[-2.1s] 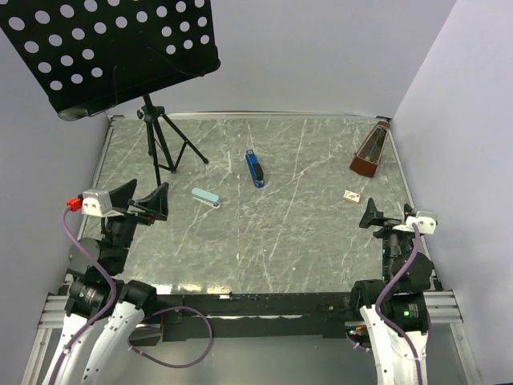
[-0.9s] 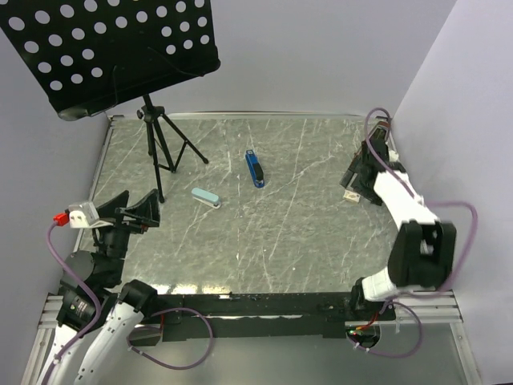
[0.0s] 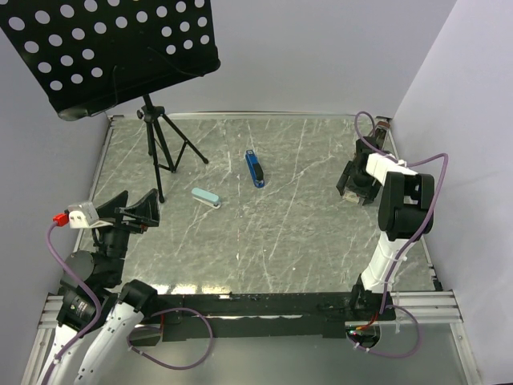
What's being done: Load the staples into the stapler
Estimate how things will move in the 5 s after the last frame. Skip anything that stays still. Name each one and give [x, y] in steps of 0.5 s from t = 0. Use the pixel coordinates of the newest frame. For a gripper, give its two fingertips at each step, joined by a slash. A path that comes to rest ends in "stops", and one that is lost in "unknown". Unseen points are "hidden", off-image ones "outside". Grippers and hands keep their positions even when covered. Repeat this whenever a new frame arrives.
cream staple box sleeve: [352, 196] [352, 196] [324, 205] [298, 226] [291, 232] [291, 232] [291, 232] [290, 232] [288, 232] stops
robot's left gripper: [126, 191]/[154, 188] [126, 191]/[154, 188] [127, 191]/[155, 188] [138, 189]/[166, 188] [162, 189]/[189, 189] [207, 199]/[228, 197] [235, 214]/[257, 211] [252, 223]/[272, 221] [264, 227]/[280, 226] [268, 229]/[279, 229] [274, 227]/[280, 227]
robot's right gripper: [343, 195]/[363, 203] [345, 195]/[358, 201] [321, 203]/[335, 206] [287, 229]/[302, 229] [277, 235]/[302, 236] [290, 231]/[311, 235] [286, 228]/[301, 232] [286, 229]/[296, 232] [289, 231]/[295, 233] stops

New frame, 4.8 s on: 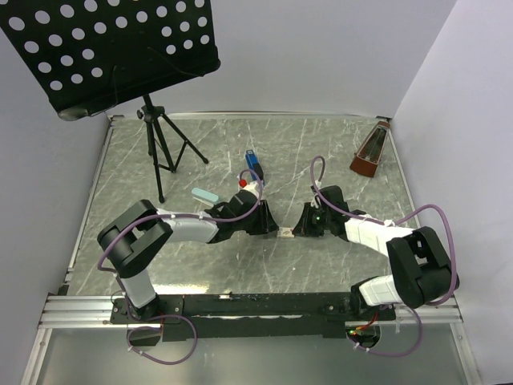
cream staple box sleeve: [286, 233] [286, 233] [285, 233] [285, 233] [284, 233] [283, 233] [283, 233] [286, 233] [291, 232] [302, 228] [316, 218]
robot's left gripper: [271, 228]/[278, 228] [273, 230]/[278, 230] [275, 230]/[277, 230] [274, 230]/[276, 230] [274, 230]/[276, 230] [275, 231]/[275, 231] [274, 230]/[274, 230] [269, 229]/[269, 229] [266, 227]/[266, 227] [261, 226]/[261, 226] [261, 223]/[261, 223]
robot's right gripper: [293, 232]/[293, 232] [292, 232]/[292, 232] [293, 232]/[293, 232] [292, 232]/[292, 232] [292, 233]/[292, 233] [290, 233]/[291, 233] [290, 233]/[290, 233] [293, 232]/[293, 232] [299, 231]/[299, 231] [307, 229]/[307, 229] [327, 219]/[327, 219]

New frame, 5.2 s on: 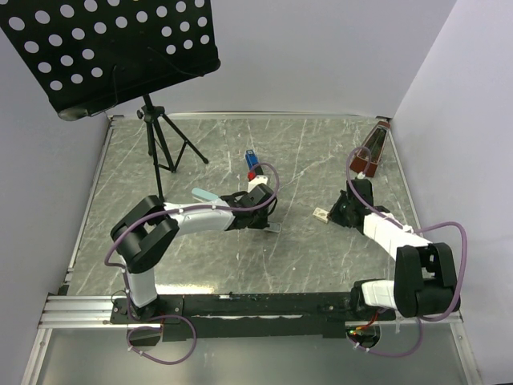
blue stapler: [255, 168] [255, 168] [255, 168] [255, 168] [255, 168] [255, 168] [254, 169] [254, 203] [243, 231] [240, 242] [240, 241]
robot's left gripper: [263, 223]/[263, 223] [267, 224]/[269, 225] [247, 204]/[270, 204] [181, 180]/[210, 181] [170, 193]/[200, 199] [158, 191]/[189, 194] [160, 192]/[190, 195] [165, 190]/[194, 196] [184, 194]/[209, 210] [207, 205]/[223, 228] [234, 218]/[241, 246]
robot's right gripper: [329, 216]/[329, 216] [326, 213]/[334, 217] [310, 201]/[332, 205] [275, 212]/[295, 204] [243, 196]/[263, 187] [246, 176]/[264, 172] [256, 180]/[261, 179] [255, 221]/[260, 217] [253, 246]/[256, 240] [253, 254]/[261, 237] [272, 228]/[292, 210]

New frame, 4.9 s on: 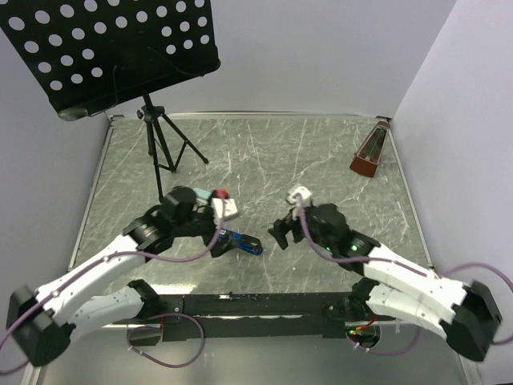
blue stapler: [240, 241] [240, 241] [240, 241] [238, 245] [243, 235] [245, 234] [251, 233] [255, 229] [260, 224] [265, 219] [275, 208]
robot's left gripper: [229, 216]/[238, 244] [252, 222]/[251, 249] [256, 236]/[254, 252] [256, 243]/[256, 248] [253, 225]/[255, 233] [246, 220]/[250, 227] [250, 217]/[255, 223] [241, 215]/[246, 221] [225, 220]/[229, 226] [222, 219]/[225, 224] [213, 211]/[220, 218]
robot's right gripper: [269, 230]/[288, 212] [285, 221]/[307, 207] [286, 219]/[309, 205] [286, 219]/[309, 205] [281, 216]/[303, 203] [260, 211]/[277, 205] [256, 209]/[266, 209] [269, 206]/[269, 206] [302, 198]/[302, 198] [308, 198]/[308, 199] [321, 188]/[320, 188]

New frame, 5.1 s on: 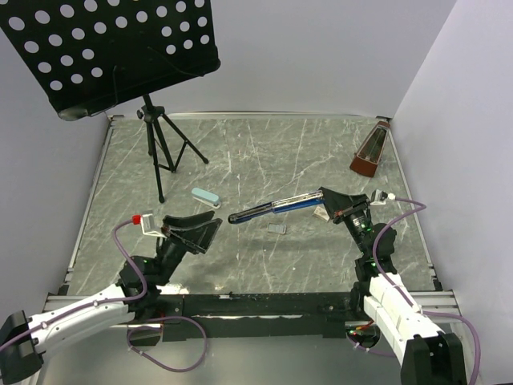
blue stapler: [276, 207] [276, 209] [275, 213] [276, 217] [269, 224] [252, 239] [245, 249] stops
robot's left gripper: [213, 212]/[220, 218] [234, 206]/[253, 225] [268, 204]/[277, 226] [280, 205]/[285, 219] [282, 214]/[283, 218] [261, 231]/[261, 235] [255, 247]/[255, 251] [255, 243]/[254, 257] [244, 196]/[257, 223] [168, 163]/[200, 163] [137, 183]/[168, 175]
robot's right gripper: [321, 188]/[320, 188] [319, 189]/[319, 190] [317, 193]/[317, 194] [316, 195]/[316, 196] [314, 198]/[314, 198] [310, 198]/[316, 205] [308, 205]/[321, 210] [301, 210]/[315, 211] [284, 219]/[299, 213] [256, 245]/[267, 230] [246, 255]/[251, 241]

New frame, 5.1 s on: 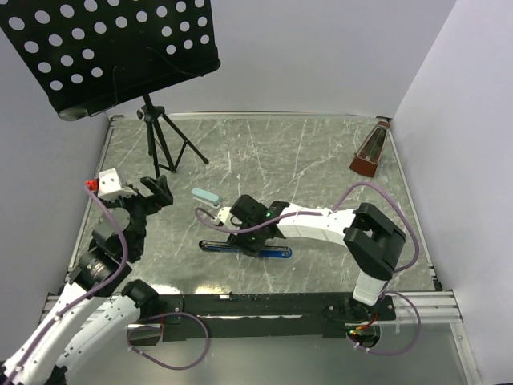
blue stapler: [245, 249] [246, 247] [259, 229] [246, 218] [246, 218] [246, 218] [246, 217] [243, 211] stops
robot's right gripper: [247, 254]/[252, 242] [249, 247]/[250, 244] [257, 229]/[261, 227] [244, 218]/[248, 217] [240, 215]/[255, 211] [265, 233]/[273, 230] [257, 252]/[263, 249] [252, 234]/[260, 230] [263, 218]/[273, 215] [260, 228]/[268, 225] [264, 224]/[274, 219]

